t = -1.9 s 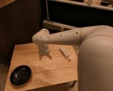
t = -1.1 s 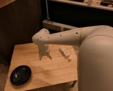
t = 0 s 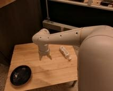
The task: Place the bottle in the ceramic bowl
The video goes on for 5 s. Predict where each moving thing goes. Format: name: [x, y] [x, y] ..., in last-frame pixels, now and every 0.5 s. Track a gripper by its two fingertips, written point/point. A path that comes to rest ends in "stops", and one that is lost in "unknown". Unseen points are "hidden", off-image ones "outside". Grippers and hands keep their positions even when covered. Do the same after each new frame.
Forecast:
robot's right gripper: [40, 59]/[51, 58] [40, 59]/[51, 58] [46, 52]/[56, 49] [50, 47]/[59, 44] [50, 46]/[59, 42] [56, 40]/[64, 36] [61, 40]/[67, 36] [60, 47]/[67, 43] [59, 51]/[64, 47] [62, 46]/[64, 44] [61, 48]/[68, 43]

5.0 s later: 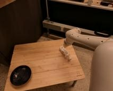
clear plastic bottle with white label: [65, 53] [65, 53] [65, 53] [65, 53] [65, 53] [65, 53] [64, 54] [61, 53] [49, 49] [41, 51] [41, 51]
robot's right gripper: [61, 48]/[68, 43] [61, 50]/[69, 45] [61, 51]/[69, 46] [60, 54]/[67, 49] [59, 55]/[67, 49] [60, 54]/[67, 49] [60, 53]/[64, 51] [59, 51]/[59, 51] [47, 48]/[48, 47] [39, 51]/[39, 50] [39, 51]/[39, 50]

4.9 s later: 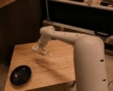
clear plastic bottle with white label: [41, 51] [41, 51] [31, 49] [25, 56] [19, 63] [13, 69] [14, 70] [15, 71] stops
robot's right gripper: [39, 51]/[39, 50] [39, 51]/[39, 50] [27, 49]/[28, 48] [14, 54]/[14, 53] [6, 66]/[6, 65] [9, 70]/[9, 70] [14, 76]/[12, 70] stops

